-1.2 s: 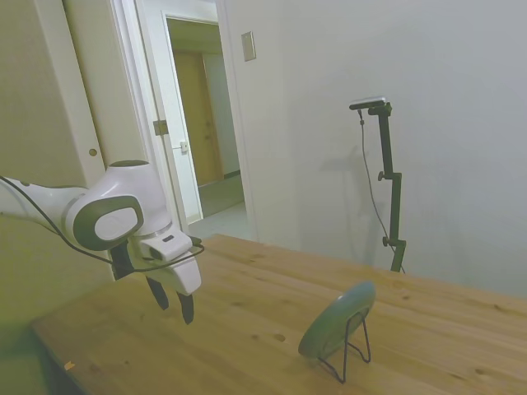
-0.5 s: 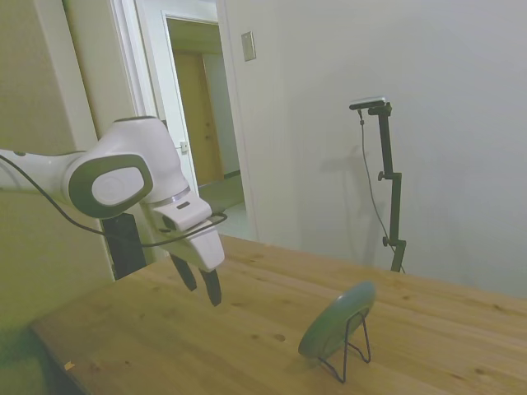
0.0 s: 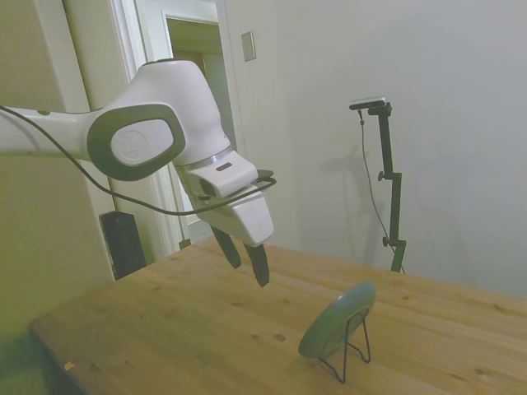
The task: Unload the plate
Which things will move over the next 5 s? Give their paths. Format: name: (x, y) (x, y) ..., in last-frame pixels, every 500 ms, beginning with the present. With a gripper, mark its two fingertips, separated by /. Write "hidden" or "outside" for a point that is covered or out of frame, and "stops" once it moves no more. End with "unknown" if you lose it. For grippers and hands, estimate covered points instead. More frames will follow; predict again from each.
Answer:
green plate: (337, 320) (337, 320) (337, 320) (337, 320) (337, 320) (337, 320) (337, 320) (334, 317) (319, 298) (311, 260) (289, 251)
black wire plate stand: (338, 347) (338, 347) (338, 347) (338, 347) (338, 347) (338, 347) (338, 347) (333, 346) (315, 339) stops
gripper: (263, 282)/(239, 265) (280, 282)/(254, 269) (343, 281)/(312, 269) (354, 292)/(322, 284) (363, 304)/(329, 298) (362, 305)/(328, 298) (356, 305)/(337, 301) (348, 303)/(344, 302) (346, 294)/(346, 294) (333, 246)/(333, 246) (307, 251)/(307, 251)

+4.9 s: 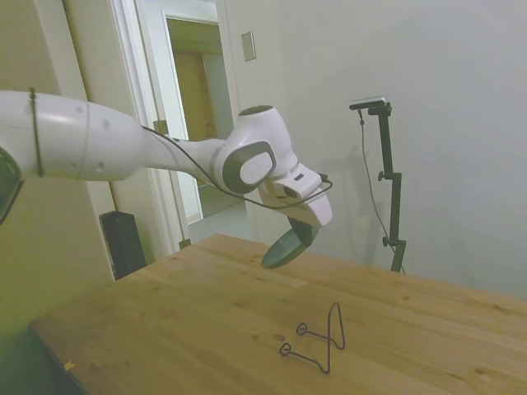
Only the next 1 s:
green plate: (290, 245) (285, 273) (284, 281)
gripper: (309, 244)/(309, 244) (305, 279)/(305, 279) (306, 294)/(306, 294)

